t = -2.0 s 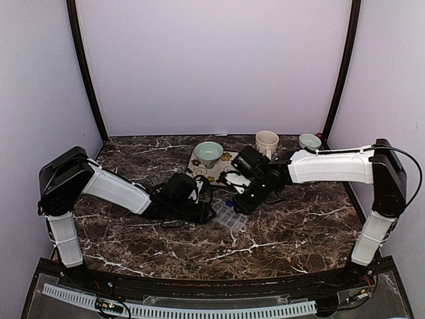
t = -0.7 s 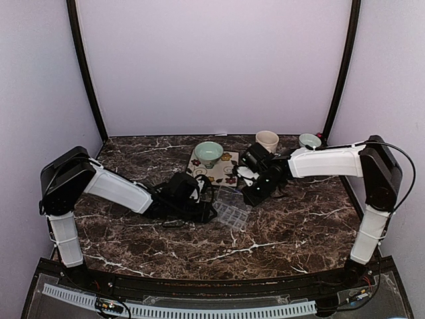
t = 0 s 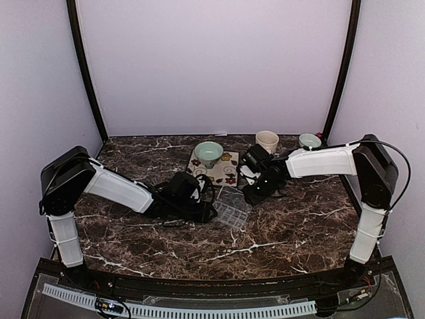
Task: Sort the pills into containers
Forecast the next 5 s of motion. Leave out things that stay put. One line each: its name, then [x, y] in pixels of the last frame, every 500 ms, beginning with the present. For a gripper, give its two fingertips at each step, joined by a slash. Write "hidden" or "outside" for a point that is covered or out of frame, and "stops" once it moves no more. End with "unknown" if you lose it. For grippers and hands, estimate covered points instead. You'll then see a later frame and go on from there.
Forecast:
robot's left gripper: [207, 212]/[216, 214] [206, 212]/[215, 214] [206, 211]/[215, 213] [203, 205]/[214, 208] [200, 190]/[212, 192] [156, 128]/[181, 130] [141, 127]/[168, 129] [127, 136]/[153, 133] [123, 150]/[147, 143] [124, 157]/[146, 150] [124, 158]/[147, 150]
robot's right gripper: [247, 200]/[257, 194] [248, 201]/[259, 194] [248, 202]/[260, 196] [247, 197]/[260, 190] [246, 188]/[260, 181] [238, 152]/[260, 144] [226, 114]/[253, 110] [197, 123]/[218, 116] [176, 153]/[198, 143] [170, 171]/[190, 161] [169, 176]/[189, 166]

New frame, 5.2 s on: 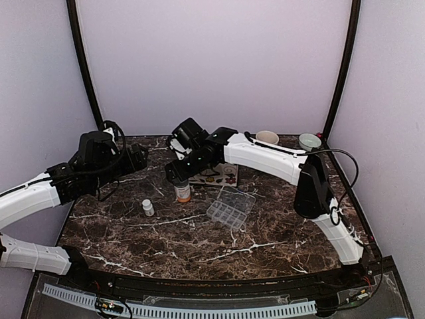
orange and white pill bottle: [182, 188] [182, 188] [182, 188] [188, 189] [198, 181] [204, 168] [201, 163] [197, 159] stops
grey bottle cap: [181, 178] [181, 178] [181, 178] [187, 178] [202, 169] [214, 156] [212, 152] [210, 148] stops
robot's left gripper: [124, 159]/[147, 151] [125, 159]/[147, 151] [126, 159]/[148, 151] [127, 165]/[150, 156] [145, 166]/[161, 159] [180, 167]/[182, 163] [188, 163]/[181, 159] [191, 164]/[182, 161] [193, 165]/[185, 162] [196, 166]/[191, 164] [200, 164]/[192, 163]
robot's right gripper: [169, 179]/[189, 169] [170, 179]/[189, 170] [174, 182]/[188, 175] [179, 182]/[191, 177] [196, 165]/[208, 162] [210, 150]/[218, 151] [209, 145]/[215, 148] [204, 143]/[210, 147] [203, 143]/[209, 147] [205, 145]/[210, 149] [208, 145]/[213, 146]

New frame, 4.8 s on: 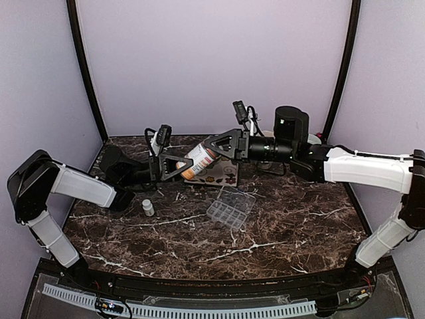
orange and white pill bottle: [198, 161] [198, 161] [195, 167] [194, 171] [194, 174] [195, 173] [195, 167] stops
grey bottle cap: [211, 149] [214, 151] [213, 162] [212, 170] [212, 177] [212, 177] [213, 169] [214, 167] stops
robot's left gripper: [198, 165]/[192, 163] [201, 165]/[192, 161] [199, 171]/[188, 168] [195, 174]/[185, 169] [195, 176]/[185, 170] [196, 173]/[186, 168] [194, 169]/[185, 166] [193, 163]/[187, 166] stops
robot's right gripper: [206, 144]/[211, 147] [211, 151]/[215, 146] [208, 168]/[213, 156] [204, 182]/[212, 167] [203, 188]/[213, 171] [212, 200]/[225, 176] [222, 188]/[240, 168] [232, 156]/[245, 159] [223, 157]/[233, 166] [216, 159]/[225, 169] [212, 161]/[220, 171]

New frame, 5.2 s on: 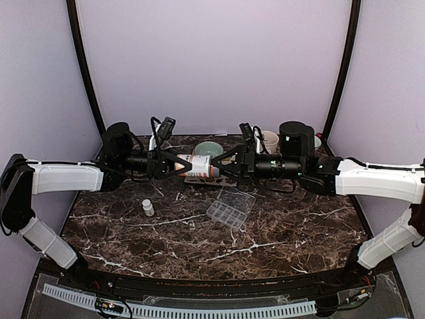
robot's left gripper: [195, 164]/[190, 167] [196, 165]/[191, 165] [198, 168]/[191, 164] [198, 168]/[190, 164] [197, 166]/[189, 164] [197, 161]/[190, 162] [198, 164]/[192, 166] [198, 161]/[193, 163] [198, 161]/[193, 163] [200, 161]/[193, 161] [204, 168]/[196, 163]
robot's right gripper: [212, 162]/[219, 170] [214, 165]/[220, 167] [214, 176]/[222, 164] [213, 178]/[224, 161] [218, 187]/[232, 165] [231, 156]/[244, 156] [222, 154]/[231, 162] [217, 157]/[225, 167] [215, 162]/[221, 169] [218, 165]/[224, 164] [220, 177]/[228, 164]

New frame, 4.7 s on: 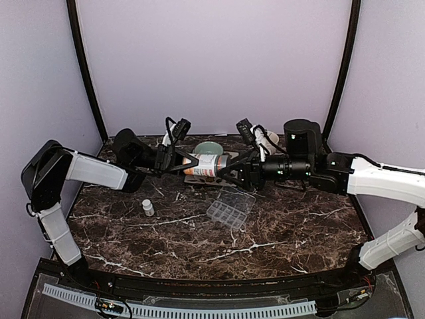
orange and white pill bottle: [205, 165] [205, 167] [203, 165] [201, 162] [201, 160] stops
grey bottle cap: [224, 166] [224, 168] [222, 166] [219, 164] [219, 162] [219, 158] stops
robot's left gripper: [204, 166]/[196, 162] [204, 168]/[196, 162] [204, 168]/[196, 162] [200, 164]/[190, 160] [200, 161]/[190, 159] [201, 157]/[192, 157] [201, 157]/[193, 158] [201, 158]/[194, 159] [202, 159]/[195, 159] [201, 158]/[195, 157] [201, 157]/[193, 154]
robot's right gripper: [220, 173]/[227, 165] [221, 176]/[229, 163] [220, 177]/[229, 162] [224, 182]/[234, 166] [231, 164]/[245, 157] [227, 153]/[235, 163] [226, 150]/[232, 162] [221, 150]/[227, 163] [219, 155]/[223, 163] [219, 158]/[225, 158] [221, 161]/[226, 152]

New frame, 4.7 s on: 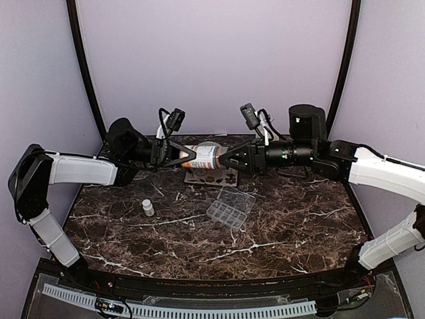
orange and white pill bottle: [203, 157] [201, 158] [201, 158] [202, 159] [202, 159] [202, 159] [201, 159] [202, 160] [202, 163] [202, 165] [205, 175]
grey bottle cap: [222, 158] [221, 158] [222, 159] [223, 160] [224, 160] [224, 160] [223, 161] [231, 161] [243, 161] [254, 161] [263, 163]
robot's left gripper: [201, 156]/[194, 155] [200, 158]/[192, 155] [201, 160]/[192, 156] [201, 160]/[192, 156] [202, 160]/[193, 156] [202, 160]/[193, 156] [202, 160]/[192, 155] [199, 158]/[189, 154] [198, 158]/[188, 154] [198, 164]/[191, 162] [207, 177]/[203, 177]
robot's right gripper: [221, 159]/[226, 154] [218, 164]/[223, 154] [219, 166]/[225, 153] [219, 167]/[226, 152] [220, 167]/[228, 151] [220, 167]/[228, 151] [219, 167]/[227, 151] [227, 168]/[236, 151] [236, 173]/[245, 156] [246, 167]/[258, 154] [258, 164]/[271, 154]

